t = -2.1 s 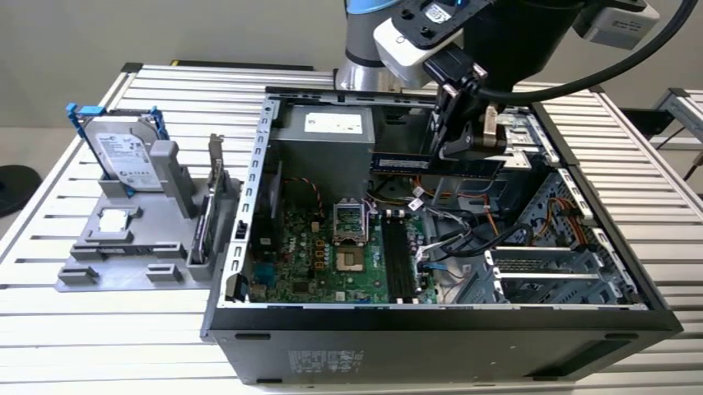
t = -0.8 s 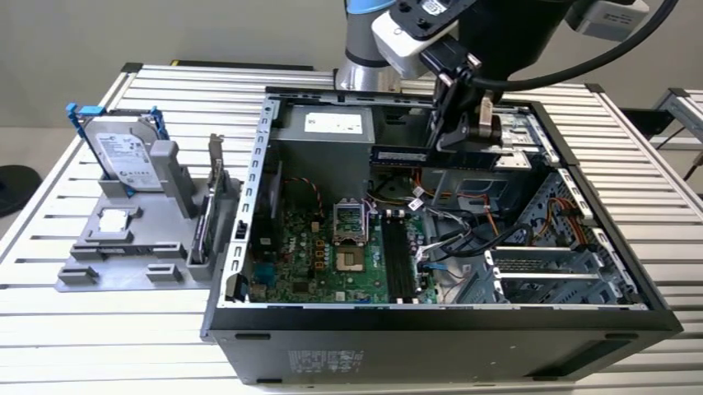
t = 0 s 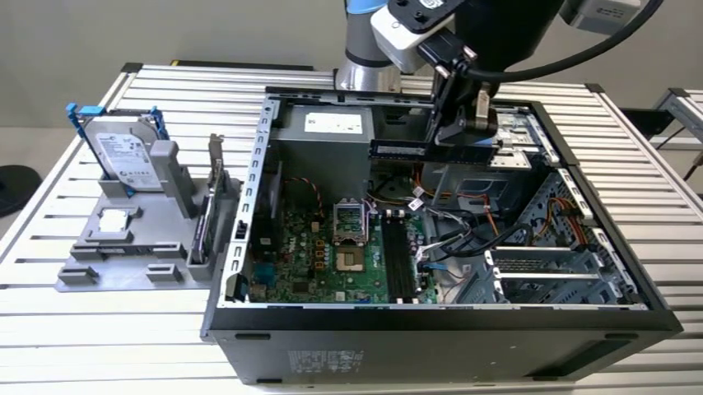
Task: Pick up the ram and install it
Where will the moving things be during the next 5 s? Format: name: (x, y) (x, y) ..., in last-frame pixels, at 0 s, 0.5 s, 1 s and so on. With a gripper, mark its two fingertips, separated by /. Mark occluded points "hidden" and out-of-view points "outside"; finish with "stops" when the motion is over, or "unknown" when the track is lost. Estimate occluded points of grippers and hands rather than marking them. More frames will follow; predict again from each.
blue RAM stick: (432, 153) (431, 150) (431, 146) (430, 143) (429, 140) (429, 138) (428, 136) (427, 133) stops
gripper: (433, 153)/(433, 153) (432, 150)/(432, 150) (431, 147)/(431, 147) (430, 144)/(430, 144) (429, 141)/(429, 141) (429, 139)/(429, 139) (428, 137)/(428, 137) (428, 135)/(428, 135) (427, 133)/(427, 133) stops

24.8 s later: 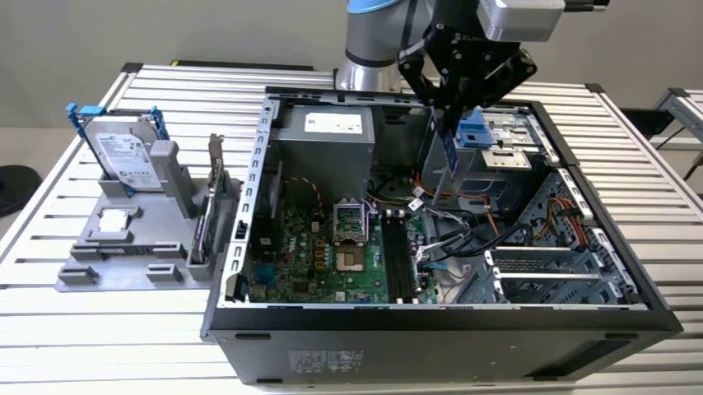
blue RAM stick: (443, 134) (444, 137) (445, 139) (443, 140) (441, 141) (440, 143) (438, 144) (436, 145) stops
gripper: (444, 133)/(444, 133) (445, 136)/(445, 136) (445, 140)/(445, 140) (445, 141)/(445, 141) (441, 141)/(441, 141) (440, 143)/(440, 143) (437, 146)/(437, 146) (433, 148)/(433, 148) (432, 147)/(432, 147) (430, 144)/(430, 144) (429, 140)/(429, 140)

